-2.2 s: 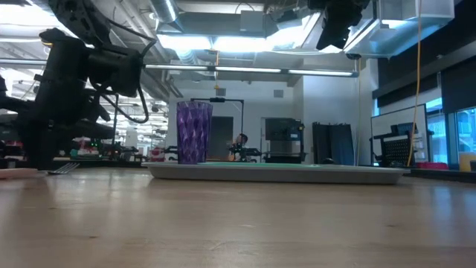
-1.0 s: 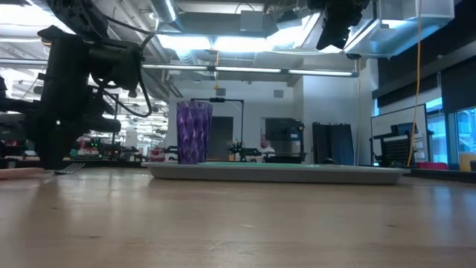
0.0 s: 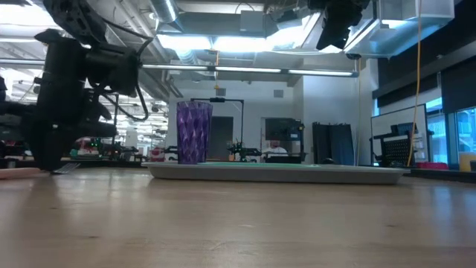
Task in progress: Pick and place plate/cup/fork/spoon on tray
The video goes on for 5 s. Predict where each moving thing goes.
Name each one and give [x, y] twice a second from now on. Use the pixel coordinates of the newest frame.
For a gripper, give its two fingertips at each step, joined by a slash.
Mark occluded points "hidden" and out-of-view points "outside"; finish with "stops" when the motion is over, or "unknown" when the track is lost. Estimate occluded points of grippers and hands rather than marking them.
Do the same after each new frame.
fork with peach handle: [31, 171] [31, 171] [31, 171] [43, 141] [110, 92] [168, 75] [201, 56] [215, 48] [216, 48] [219, 47] [222, 49]
robot's left gripper: [40, 170]/[45, 171] [40, 175]/[45, 176] [40, 175]/[41, 176] [86, 146]/[86, 146] [151, 92]/[151, 92] [205, 71]/[205, 71] [234, 50]/[234, 50] [248, 35]/[248, 35] stops
robot's right gripper: [319, 48]/[319, 49] [319, 48]/[319, 49] [319, 48]/[319, 49] [322, 47]/[322, 48] [325, 37]/[325, 38] [316, 26]/[316, 27] [296, 25]/[292, 31] [281, 31]/[278, 38] [280, 27]/[276, 34] [276, 35]/[273, 41] [276, 30]/[274, 32]

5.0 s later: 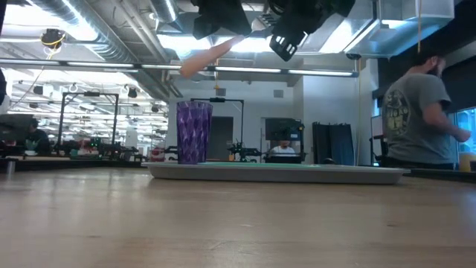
fork with peach handle: [222, 49] [219, 49] [219, 49] [220, 57] [224, 63] [255, 83] [347, 117] [434, 116] [399, 132] [451, 130] hidden
robot's left gripper: [249, 35]/[249, 35] [249, 35]/[249, 35] [249, 35]/[249, 35] [248, 36]/[248, 36] [248, 39]/[250, 34] [238, 39]/[239, 35] [232, 37]/[233, 32] [232, 36]/[233, 32] [232, 37]/[233, 34] [221, 55]/[222, 52] [219, 67]/[220, 65]
robot's right gripper: [276, 30]/[274, 32] [277, 26]/[272, 34] [273, 23]/[268, 31] [271, 23]/[271, 23] [271, 24]/[271, 24] [298, 29]/[297, 29] [358, 50]/[358, 51] [405, 44]/[405, 45] [381, 86]/[381, 86] [415, 81]/[415, 81] outside

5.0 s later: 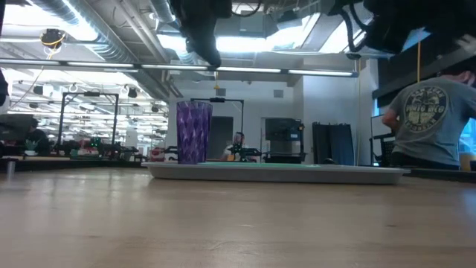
fork with peach handle: hidden hidden hidden [448, 169] [449, 183] stops
robot's left gripper: [219, 67]/[220, 65] [216, 75]/[216, 74] [216, 75]/[216, 75] [216, 75]/[216, 75] [215, 76]/[215, 75] [215, 76]/[215, 75] [218, 72]/[216, 72] [252, 36]/[250, 35] [291, 64]/[289, 63] [289, 66]/[288, 65] [288, 68]/[287, 68]
robot's right gripper: outside [466, 44]/[467, 44] [453, 101]/[453, 101] [426, 167]/[426, 167] [400, 189]/[403, 188] [389, 162]/[396, 159] [324, 71]/[330, 72] outside outside outside outside

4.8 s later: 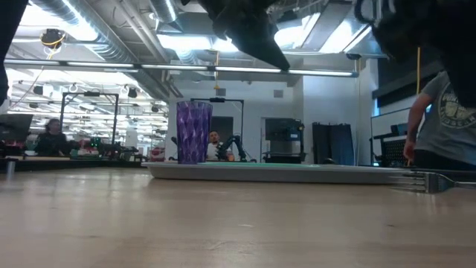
fork with peach handle: [448, 183] [448, 183] [448, 183] [448, 183] [445, 168] [441, 155] [434, 160] [440, 170] [452, 173] stops
grey tray: [276, 173] [276, 173] [276, 173] [276, 173] [280, 167] [281, 164] [273, 167] [268, 173] stops
green plate: [257, 165] [257, 165] [257, 165] [257, 165] hidden hidden hidden hidden [247, 165] stops
robot's left gripper: [288, 68]/[287, 68] [288, 69]/[286, 69] [287, 71]/[286, 70] [287, 71]/[285, 70] [287, 71]/[285, 70] [285, 73]/[283, 73] [284, 74]/[282, 74] [284, 74]/[282, 74] [284, 74]/[282, 74] [289, 72]/[286, 70] [301, 121]/[300, 121]
robot's right gripper: [466, 103]/[471, 107] outside outside outside outside outside [464, 161]/[466, 160] outside outside outside outside

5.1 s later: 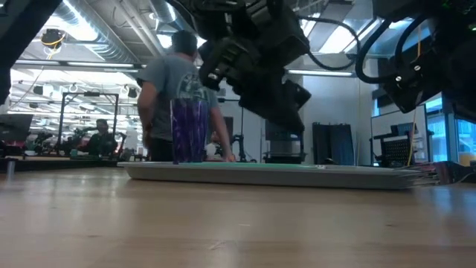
fork with peach handle: [454, 173] [457, 173] [457, 173] [455, 161] [453, 148] [451, 135] [425, 115] [408, 134] [387, 150] [375, 162] [361, 161]
purple cup: [190, 131] [190, 131] [190, 131] [198, 132] [206, 134] [214, 135] stops
green plate: [245, 165] [245, 165] [245, 165] [252, 165] [258, 165] [265, 165] stops
robot's left gripper: [298, 132]/[298, 132] [305, 163]/[305, 163] [313, 180]/[313, 180] [314, 174]/[314, 174] [312, 172]/[312, 172] [316, 121]/[316, 121] [282, 76]/[282, 76] [253, 54]/[253, 54] [247, 59]/[247, 59] stops
robot's right gripper: outside outside outside outside outside outside [431, 112]/[432, 110] [390, 134]/[392, 133] [369, 160]/[372, 159] [362, 172]/[365, 171] [348, 163]/[352, 161]

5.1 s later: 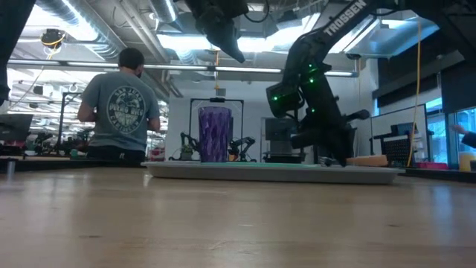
fork with peach handle: [358, 161] [348, 165] [345, 169] [345, 169] [345, 169] [345, 169] [349, 166] [366, 148] [374, 141] [377, 141] [380, 140]
robot's right gripper: [346, 165]/[350, 163] [338, 169]/[341, 168] [332, 170]/[338, 167] [337, 169]/[344, 166] [330, 169]/[336, 166] [336, 172]/[342, 169] [334, 173]/[336, 172] [340, 160]/[342, 159] [356, 139]/[356, 137] [366, 135]/[365, 134] [371, 148]/[370, 146]

